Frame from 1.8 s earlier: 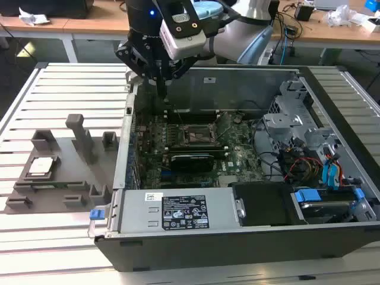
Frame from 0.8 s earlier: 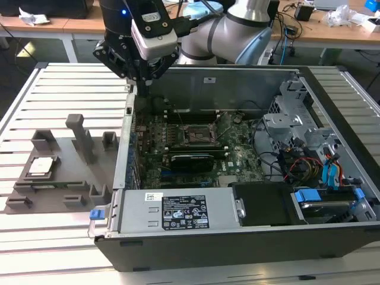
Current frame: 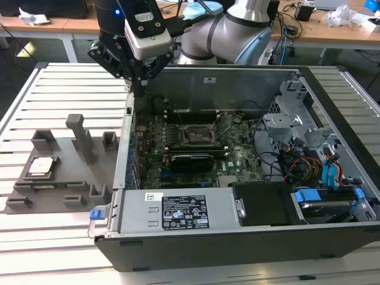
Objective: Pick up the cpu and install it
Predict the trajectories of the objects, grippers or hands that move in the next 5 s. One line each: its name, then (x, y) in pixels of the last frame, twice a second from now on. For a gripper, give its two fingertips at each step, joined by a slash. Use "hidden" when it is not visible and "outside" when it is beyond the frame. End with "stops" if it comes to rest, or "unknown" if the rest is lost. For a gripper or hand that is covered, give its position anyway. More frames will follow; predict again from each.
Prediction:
gripper: (140, 110)/(140, 110) (132, 111)/(132, 111) (127, 111)/(127, 111) (123, 111)/(122, 111) (118, 111)/(117, 111) (112, 111)/(112, 111) (106, 111)/(106, 111) (102, 111)/(102, 111) (98, 112)/(98, 112) (92, 112)/(91, 112) (87, 112)/(87, 112)

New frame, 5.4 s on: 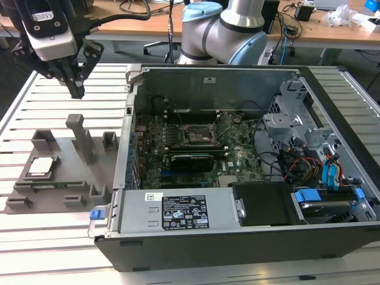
gripper: (85, 112)/(84, 112) (82, 112)/(81, 112) (78, 112)/(77, 112) (73, 113)/(72, 113) (69, 113)/(68, 113) (65, 113)/(65, 113) (61, 113)/(61, 113) (57, 113)/(57, 113) (56, 113)/(56, 113) (55, 113)/(55, 113) (52, 114)/(52, 114)

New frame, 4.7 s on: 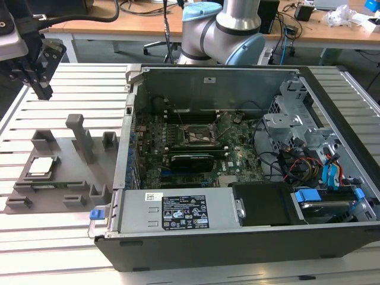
gripper: (54, 113)/(54, 113) (52, 114)/(51, 114) (50, 114)/(50, 114) (49, 114)/(49, 114) (48, 114)/(47, 114) (45, 114)/(44, 114) (35, 114)/(35, 114) (25, 115)/(25, 115) (17, 115)/(16, 115) (11, 115)/(11, 115) (4, 115)/(3, 115)

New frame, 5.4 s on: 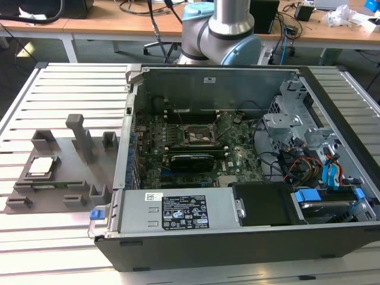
gripper: outside outside outside outside (4, 115)/outside (11, 115)/outside (12, 118)/outside (13, 118)/outside (14, 119)/outside stops

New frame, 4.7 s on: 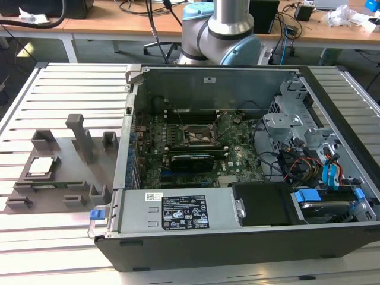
gripper: (14, 120)/outside (15, 121)/outside (15, 122)/outside (16, 123)/outside (17, 124)/outside (18, 124)/outside (18, 125)/outside (19, 126)/outside stops

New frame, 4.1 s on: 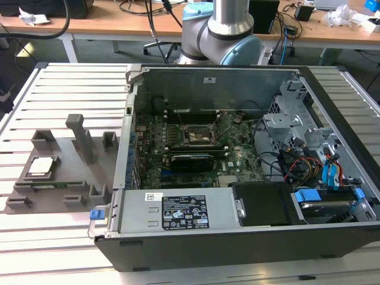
gripper: (19, 126)/outside (20, 127)/outside (20, 128)/outside (21, 129)/outside (22, 130)/outside (22, 131)/outside (24, 133)/outside (25, 134)/outside (25, 135)/outside (26, 136)/outside (30, 138)/(1, 139)

